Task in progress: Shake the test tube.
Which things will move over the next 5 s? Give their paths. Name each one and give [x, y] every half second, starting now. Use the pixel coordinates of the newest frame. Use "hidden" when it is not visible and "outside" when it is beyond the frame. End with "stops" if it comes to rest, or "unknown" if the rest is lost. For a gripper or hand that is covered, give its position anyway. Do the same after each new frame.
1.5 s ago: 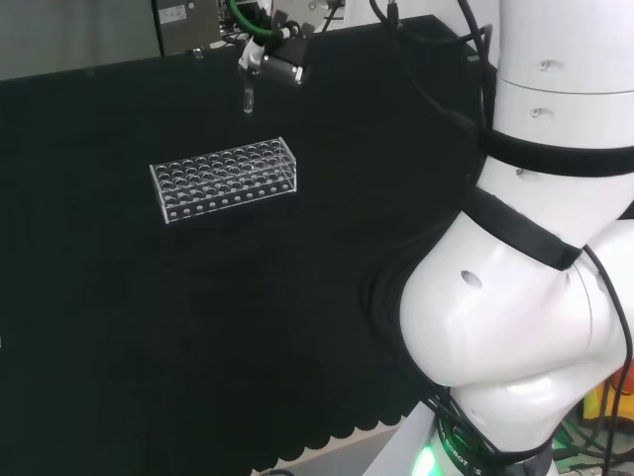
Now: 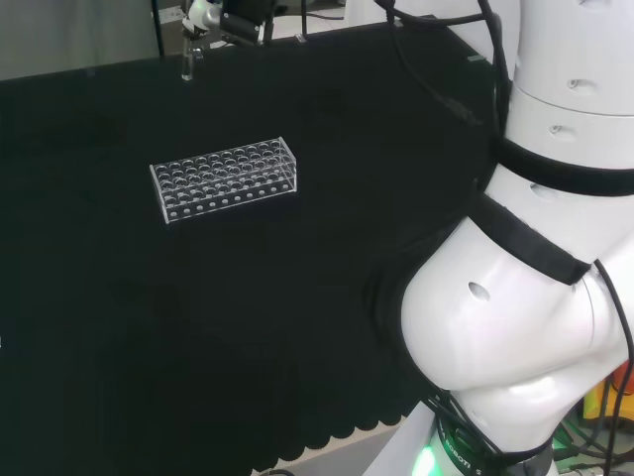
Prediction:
clear test tube: [188, 57] [259, 52] [330, 48] [332, 47] [267, 61] [188, 64] [209, 62] [294, 54] [340, 46] [309, 51] [277, 56]
robot's hand: [192, 29] [254, 26] [336, 24] [337, 21] [267, 36] [187, 36] [211, 34] [295, 28] [346, 18] [296, 29] [210, 32]

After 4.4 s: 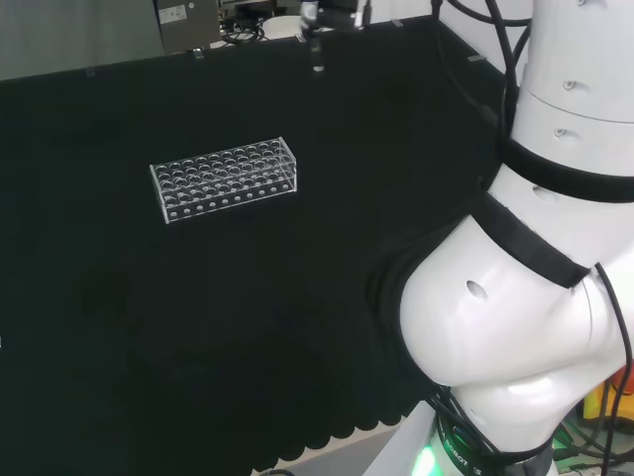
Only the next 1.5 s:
clear test tube: [315, 50] [283, 55] [251, 61] [226, 65]
robot's hand: [312, 27] [225, 33] [188, 35] [242, 40]

